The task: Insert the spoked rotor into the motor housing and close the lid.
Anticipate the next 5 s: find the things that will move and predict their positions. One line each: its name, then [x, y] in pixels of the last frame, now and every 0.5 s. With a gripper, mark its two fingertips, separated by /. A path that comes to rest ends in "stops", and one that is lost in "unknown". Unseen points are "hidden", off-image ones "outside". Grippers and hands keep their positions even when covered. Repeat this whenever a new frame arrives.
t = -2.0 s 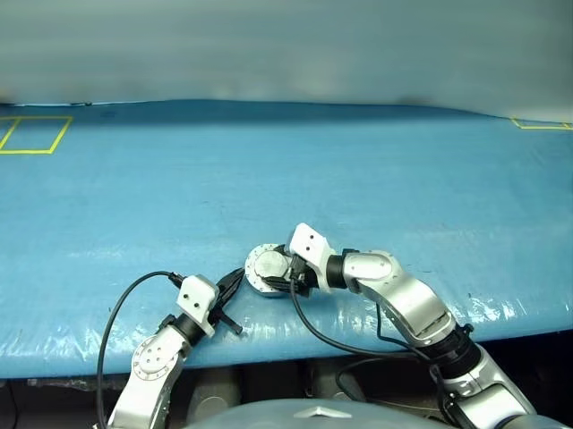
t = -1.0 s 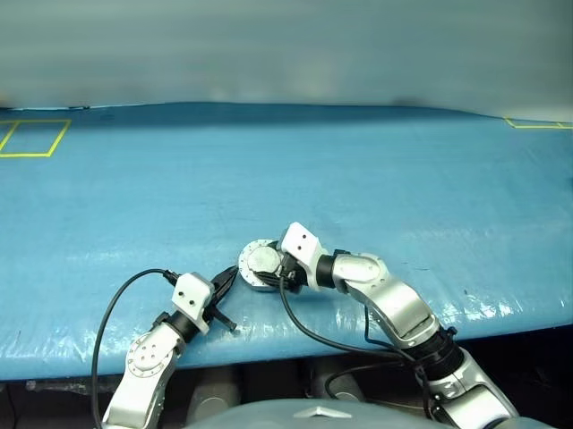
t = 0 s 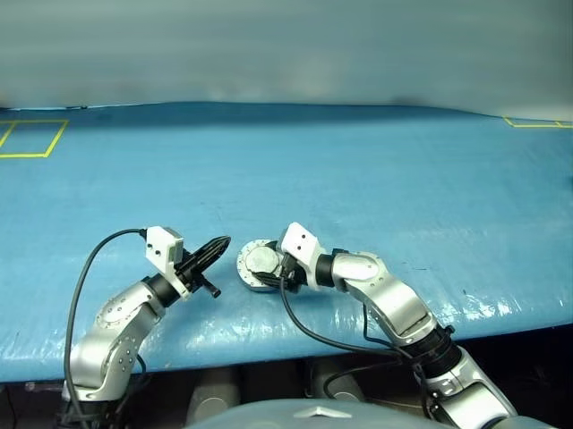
round silver motor lid: [261, 263] [260, 263] [260, 263] [261, 264] [262, 266] [264, 267] [266, 269] stops
left gripper: [227, 236]/[230, 238] [243, 236]/[245, 239] [246, 245]/[249, 249] [247, 247]/[250, 250] [248, 249]/[251, 253] [249, 252]/[251, 255] [251, 254]/[254, 257] stops
right gripper: [252, 273]/[265, 245] [250, 273]/[263, 245] [250, 273]/[263, 245] [250, 273]/[264, 246] [249, 277]/[265, 247] [248, 281]/[266, 248] [251, 285]/[270, 251] [259, 287]/[279, 254] [267, 288]/[288, 259] [276, 287]/[299, 263] [283, 276]/[305, 263]

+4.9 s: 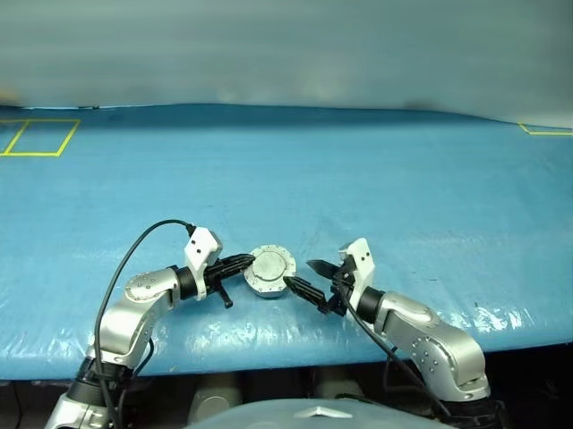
right gripper: [283, 277]/[306, 262] [281, 273]/[301, 268] [278, 271]/[296, 271] [277, 269]/[292, 273] [274, 271]/[286, 278] [272, 270]/[282, 281] [273, 270]/[281, 284] [274, 269]/[281, 285] [275, 268]/[281, 284] [275, 269]/[281, 285] [278, 275]/[282, 286]

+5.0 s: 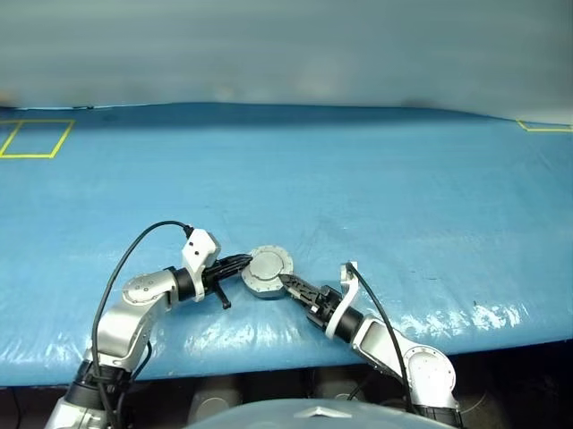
round silver motor lid: [267, 268] [266, 267] [265, 266] [267, 253] [277, 212] [256, 212] [245, 218] [238, 223] [232, 227] [224, 232] [214, 225]
round silver motor housing: [268, 274] [267, 273] [266, 273] [268, 260] [278, 218] [257, 217] [246, 224] [239, 229] [233, 233] [225, 237] [214, 229]
left gripper: [251, 255]/[253, 258] [245, 253]/[250, 257] [228, 244]/[243, 253] [202, 227]/[227, 224] [219, 231]/[223, 222] [225, 234]/[221, 214] [231, 236]/[222, 213] [232, 237]/[223, 212] [233, 233]/[227, 208] [229, 228]/[231, 215] [220, 221]/[221, 208]
right gripper: [278, 275]/[282, 286] [278, 273]/[281, 285] [278, 272]/[282, 284] [281, 256]/[284, 269] [291, 216]/[292, 228] [272, 216]/[274, 226] [261, 224]/[263, 234] [254, 229]/[257, 239] [249, 233]/[252, 243] [253, 236]/[257, 246] [264, 242]/[274, 246]

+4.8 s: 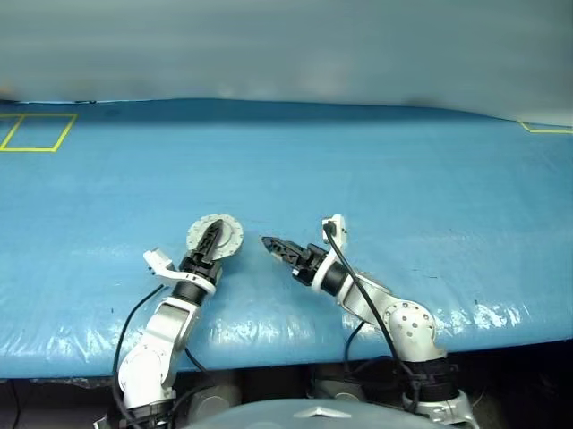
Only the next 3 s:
round silver motor lid: [215, 236] [212, 208] [208, 180] [196, 179] [195, 183] [200, 181] [200, 181]
round silver motor housing: [216, 240] [212, 212] [209, 185] [197, 184] [196, 189] stops
left gripper: [221, 231]/[222, 219] [218, 205]/[220, 191] [214, 179]/[218, 164] [197, 178]/[210, 176] [170, 214]/[203, 219] [178, 229]/[216, 239] [192, 226]/[227, 240]
right gripper: [261, 238]/[267, 248] [269, 247]/[286, 245] [276, 257]/[305, 242] [274, 265]/[306, 244] [276, 267]/[306, 246] [282, 262]/[314, 243] [283, 259]/[316, 240]

